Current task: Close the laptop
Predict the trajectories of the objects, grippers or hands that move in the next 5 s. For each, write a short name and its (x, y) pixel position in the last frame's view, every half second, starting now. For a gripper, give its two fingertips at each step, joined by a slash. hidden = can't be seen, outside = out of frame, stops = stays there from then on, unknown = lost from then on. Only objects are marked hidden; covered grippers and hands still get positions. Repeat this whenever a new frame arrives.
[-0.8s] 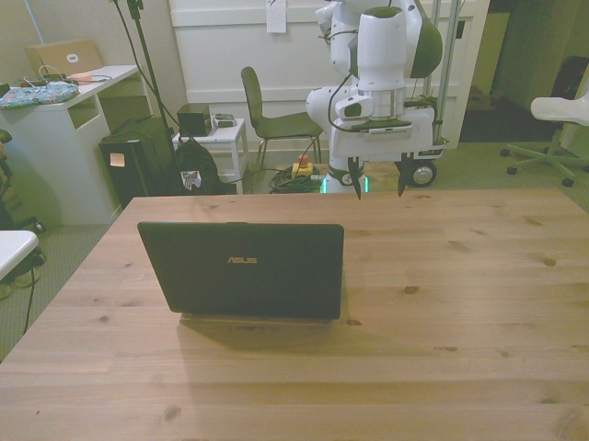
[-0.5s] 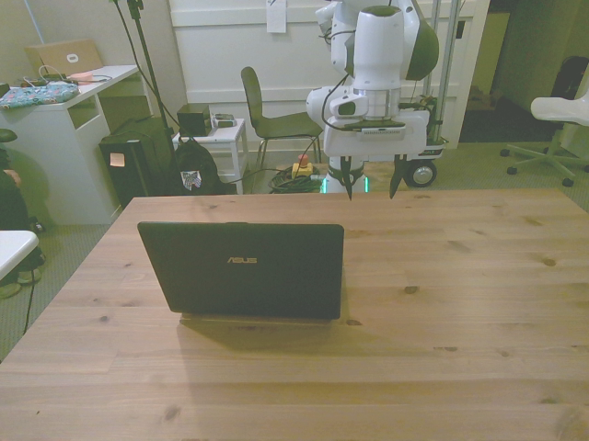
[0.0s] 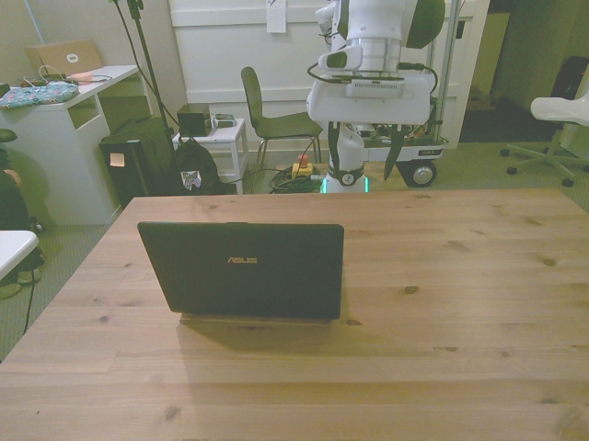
black ASUS laptop: (247, 270) (247, 270) (247, 270) (247, 270) (247, 270) (247, 270) (247, 270) (247, 270) (251, 263) (258, 261) (261, 273)
gripper: (341, 176)/(385, 177) (294, 151)/(347, 156) (225, 167)/(285, 178) (199, 234)/(260, 243) (195, 248)/(252, 256) (209, 256)/(238, 260) (219, 264)/(228, 265) (242, 265)/(242, 265) (258, 232)/(258, 232) (267, 227)/(267, 227) (282, 242)/(282, 242)

